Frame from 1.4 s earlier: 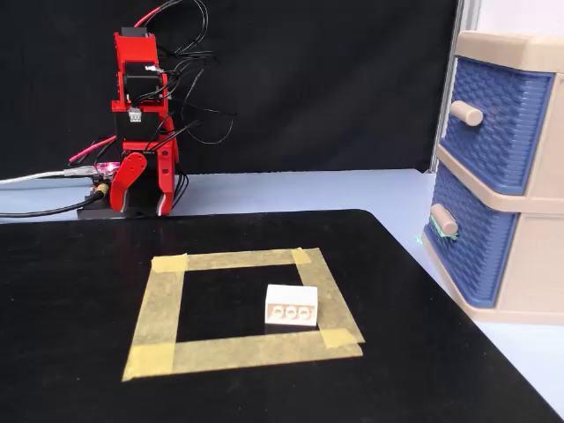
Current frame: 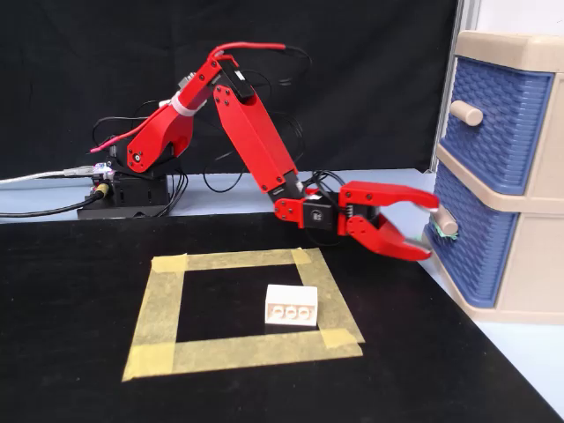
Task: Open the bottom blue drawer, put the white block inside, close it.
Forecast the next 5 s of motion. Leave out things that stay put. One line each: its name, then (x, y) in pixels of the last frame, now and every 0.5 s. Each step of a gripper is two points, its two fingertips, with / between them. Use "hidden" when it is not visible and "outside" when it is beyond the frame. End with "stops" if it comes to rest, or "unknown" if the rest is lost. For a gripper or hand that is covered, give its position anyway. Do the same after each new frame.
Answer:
white block: (292, 305) (292, 305) (292, 305) (292, 305) (292, 305) (292, 305) (292, 305) (287, 277) (290, 155) (373, 113) hidden
blue drawer with green-marked handle: (534, 232) (534, 232) (534, 232) (426, 225) stops
red robot gripper: (430, 254)/(437, 205) (435, 254)/(447, 207) (440, 237)/(450, 207) (328, 229)/(343, 204) (282, 183)/(316, 169) (283, 259)/(298, 250) (276, 310)/(290, 290) (265, 294)/(292, 271) (262, 175)/(311, 144) (354, 132)/(393, 105) (362, 157)/(406, 137)

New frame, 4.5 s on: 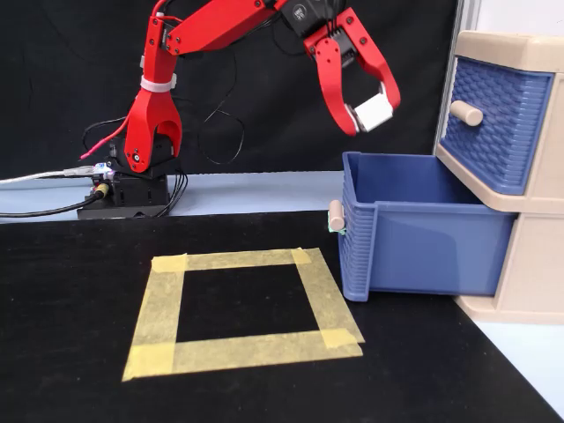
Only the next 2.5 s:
blue drawer with green-marked handle: (426, 225) (426, 225) (426, 225) (494, 229) (534, 232) (534, 232)
red robot gripper: (354, 132)/(393, 105) (362, 157)/(406, 137) (272, 183)/(320, 184) (331, 206)/(379, 197) (266, 196)/(318, 187) (115, 159)/(175, 159)

